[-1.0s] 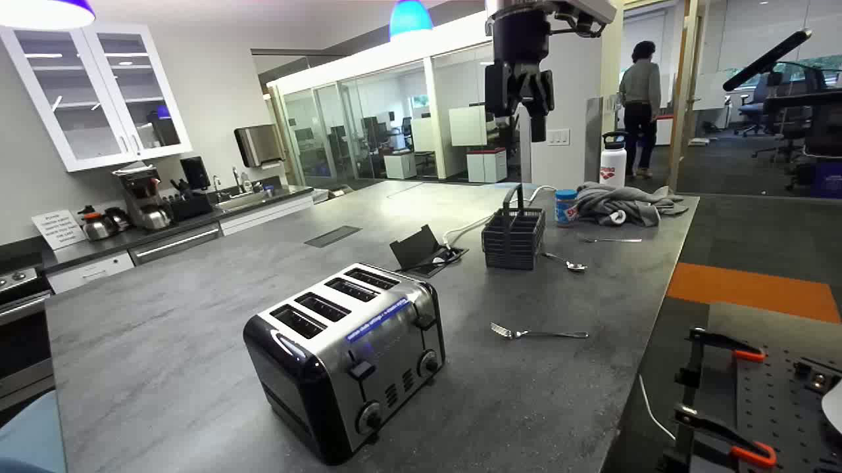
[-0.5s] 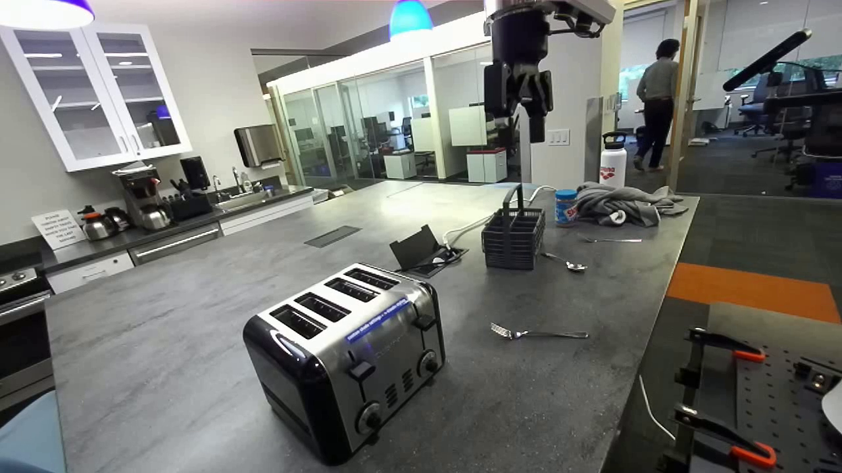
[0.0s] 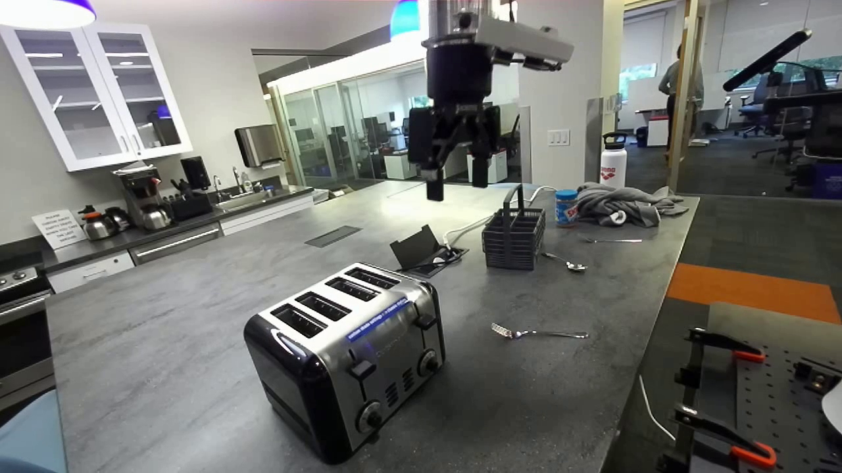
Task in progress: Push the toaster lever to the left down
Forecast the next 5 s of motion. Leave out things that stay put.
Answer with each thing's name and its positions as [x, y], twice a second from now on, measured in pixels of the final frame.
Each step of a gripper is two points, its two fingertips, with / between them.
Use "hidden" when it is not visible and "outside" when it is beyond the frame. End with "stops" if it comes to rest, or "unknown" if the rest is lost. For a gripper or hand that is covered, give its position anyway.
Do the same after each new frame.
black toaster lever: [362, 369] [362, 369] [362, 369] [362, 369] [362, 369] [362, 369] [362, 369] [363, 373] [366, 382] [369, 397] [371, 403]
gripper: [477, 187]/[436, 199] [429, 261]/[381, 284] [423, 271]/[375, 294] [405, 302]/[380, 316] [382, 336]/[382, 336] [369, 347]/[368, 347] [359, 358]/[359, 358] [360, 364]/[360, 364] [364, 371]/[363, 372] [369, 386]/[368, 386] [370, 393]/[370, 394]

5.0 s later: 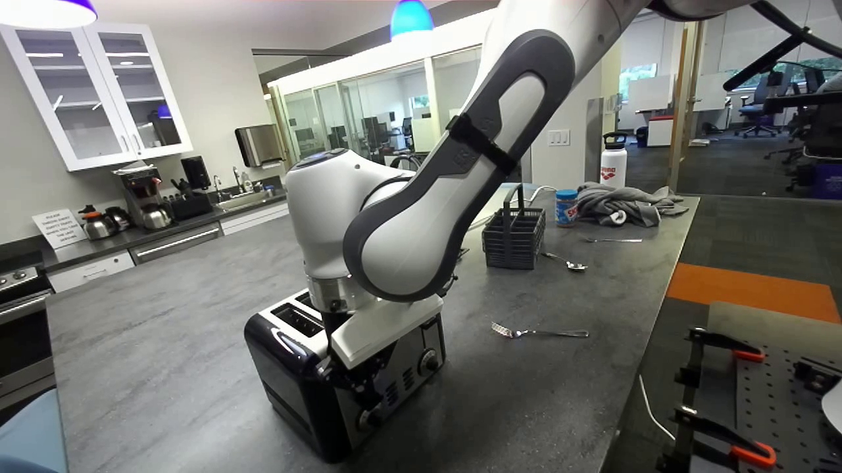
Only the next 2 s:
gripper: [370, 393]/[370, 394] [371, 397]/[371, 398] [368, 393]/[368, 393] [368, 348]/[368, 348] [372, 291]/[371, 292]

